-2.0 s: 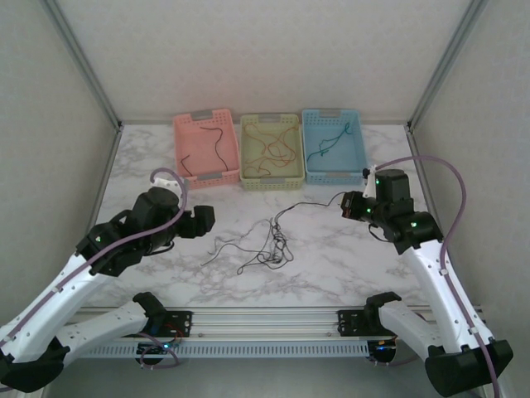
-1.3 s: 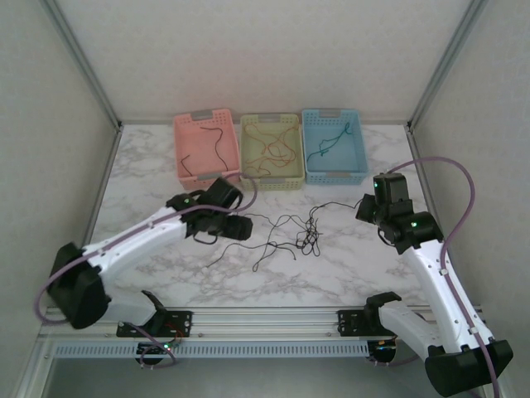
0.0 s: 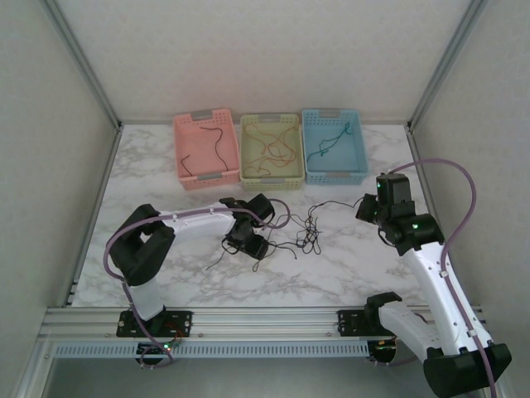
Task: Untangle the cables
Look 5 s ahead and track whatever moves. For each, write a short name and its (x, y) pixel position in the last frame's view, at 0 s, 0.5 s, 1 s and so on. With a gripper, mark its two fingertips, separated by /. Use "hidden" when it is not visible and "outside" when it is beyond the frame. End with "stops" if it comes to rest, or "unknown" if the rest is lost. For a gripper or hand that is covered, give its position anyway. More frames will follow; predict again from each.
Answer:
thin black cable: (253, 250) (253, 250) (253, 250) (243, 250) (165, 195) (143, 189) (190, 185) (184, 114) (217, 137) (207, 132) (203, 133)
robot's left gripper: (242, 244)/(258, 252) (241, 238)/(259, 249) (244, 241)/(256, 248) (245, 240)/(245, 240) (130, 186)/(131, 186) (101, 188)/(101, 188) (147, 150)/(147, 150) (165, 88)/(165, 88) (182, 91)/(182, 91) (178, 85)/(178, 85) (195, 112)/(201, 111)

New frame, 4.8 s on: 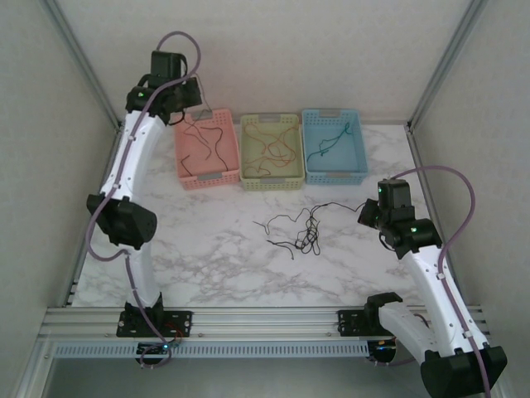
thin black cable: (200, 129) (208, 139) (215, 149) (218, 153) stops
thin black cable: (327, 219) (311, 217) (295, 215) (286, 215) stops
short black cable: (295, 245) (281, 246) (267, 248) (259, 252) (258, 261) (259, 263) (267, 273) (270, 277) (270, 278) (271, 276) (272, 273)
long black cable: (294, 226) (282, 229) (271, 232) (262, 236) stops
short looped black cable: (311, 235) (292, 234) (273, 234) (263, 235) stops
robot's left gripper: (187, 93)/(188, 93) (188, 133)/(208, 129) (211, 167)/(229, 167) (248, 214)/(262, 220) (246, 211)/(260, 220) (249, 211)/(259, 217) (253, 213)/(253, 213) (246, 208)/(259, 216) (254, 199)/(266, 210) (255, 203)/(263, 212) (257, 208)/(257, 209)
robot's right gripper: (372, 208)/(373, 208) (372, 208)/(372, 208) (354, 202)/(354, 202) (330, 194)/(330, 194) stops

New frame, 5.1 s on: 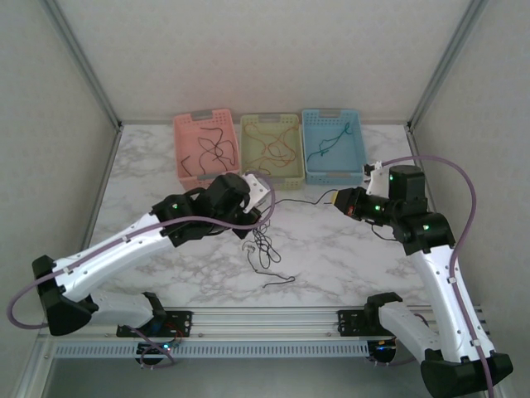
thin black cable: (287, 216) (300, 192) (318, 205) (302, 200) (287, 195) (284, 193) (282, 195) (311, 202) (328, 202) (319, 194) (314, 173)
long black cable: (260, 238) (260, 197) (287, 218) (272, 220) (257, 222) (259, 219) (247, 220) (200, 210) (178, 214) (180, 219) (181, 222)
short looped black cable: (263, 236) (267, 196) (291, 207) (273, 210) (255, 212) (254, 208) (247, 207) (255, 214) (248, 214) (222, 222) (206, 227)
robot's left gripper: (253, 207)/(253, 207) (183, 189)/(183, 189) (143, 194)/(143, 194) (209, 198)/(229, 199) (233, 205)/(251, 207) (238, 209)/(251, 213) (237, 213)/(238, 213) (159, 196)/(159, 196) (132, 199)/(132, 199) (148, 200)/(148, 200) (162, 202)/(162, 202)
robot's right gripper: (333, 197)/(333, 197) (356, 201)/(356, 202) (363, 204)/(364, 204) (342, 194)/(342, 194) (339, 188)/(339, 188) (338, 186)/(338, 186) (341, 186)/(341, 187) (377, 201)/(377, 201) (386, 201)/(387, 201) (373, 197)/(373, 197) (382, 178)/(382, 178)

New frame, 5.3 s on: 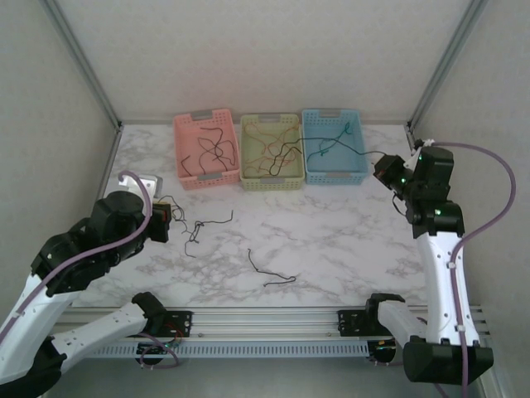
thin black cable: (315, 150) (269, 127) (225, 113) (206, 123) (200, 134) (195, 136) (191, 138) (190, 139) (196, 139) (202, 142) (204, 143)
long black cable: (181, 222) (180, 223) (180, 224) (181, 225) (182, 226) (182, 227) (182, 227) (182, 227) (183, 227) (184, 226) (189, 214)
robot's left gripper: (162, 203)/(162, 203) (160, 205)/(161, 205) (158, 208)/(159, 208) (160, 210)/(160, 210) (162, 212)/(162, 212) (162, 214)/(162, 214) (161, 215)/(161, 215) (161, 215)/(162, 215) (164, 215)/(164, 215) (166, 214)/(167, 214) (178, 195)/(178, 195)
robot's right gripper: (380, 159)/(380, 160) (322, 123)/(323, 124) (274, 108)/(275, 108) (250, 123)/(251, 123) (244, 126)/(244, 127) (233, 141)/(233, 141) (224, 157)/(224, 158) (219, 158)/(222, 159) (214, 151)/(223, 154) (216, 138)/(227, 140) (257, 163)/(270, 159)

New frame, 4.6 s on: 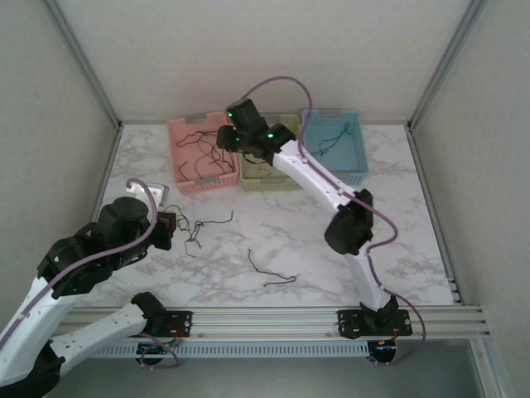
long black cable: (185, 226) (190, 211) (198, 210) (205, 209) (200, 218) (200, 219) (140, 203) (114, 203) (145, 213) (183, 204) (205, 192)
short looped black cable: (207, 228) (206, 226) (212, 238) (218, 251) (211, 255) (211, 255) (259, 238) (290, 229) (293, 229) stops
robot's left gripper: (168, 212)/(168, 212) (179, 191)/(179, 191) (182, 172)/(182, 172) (194, 173)/(194, 174) (190, 188)/(190, 188) (186, 189)/(186, 189) (145, 179)/(146, 179) (58, 190)/(58, 190) (166, 146)/(166, 146) (196, 145)/(197, 146) (199, 118)/(199, 118)
robot's right gripper: (221, 136)/(232, 138) (255, 177)/(268, 172) (237, 215)/(247, 206) (242, 229)/(253, 220) (220, 240)/(234, 240) (216, 242)/(224, 243) (247, 221)/(247, 221) (303, 216)/(303, 217) (302, 212)/(302, 212) stops

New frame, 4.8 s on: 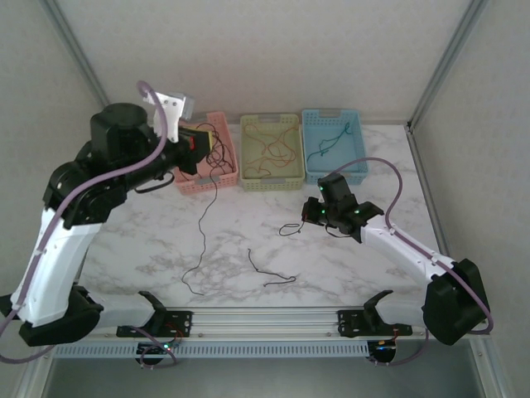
long black cable: (206, 198) (203, 182) (200, 166) (197, 149) (205, 164) stops
short looped black cable: (293, 226) (295, 229) (296, 231) (298, 234) (300, 234) (284, 211) (270, 216) (256, 221) (254, 227) (256, 225) (256, 222)
robot's left gripper: (204, 133)/(205, 133) (171, 92)/(171, 92) (176, 102)/(177, 102) (187, 114)/(188, 114) (169, 126)/(191, 119) (143, 186)/(169, 180) (171, 210)/(191, 207) (221, 220)/(236, 222) (231, 224)/(239, 226) (236, 226)/(244, 227) (240, 220)/(245, 218)
robot's right gripper: (305, 210)/(305, 210) (307, 213)/(307, 213) (308, 216)/(309, 216) (309, 217)/(309, 217) (311, 216)/(311, 216) (296, 193)/(296, 193) (279, 189)/(280, 189) (257, 203)/(257, 203) (255, 213)/(255, 213) (256, 210)/(256, 210) (256, 207)/(256, 207)

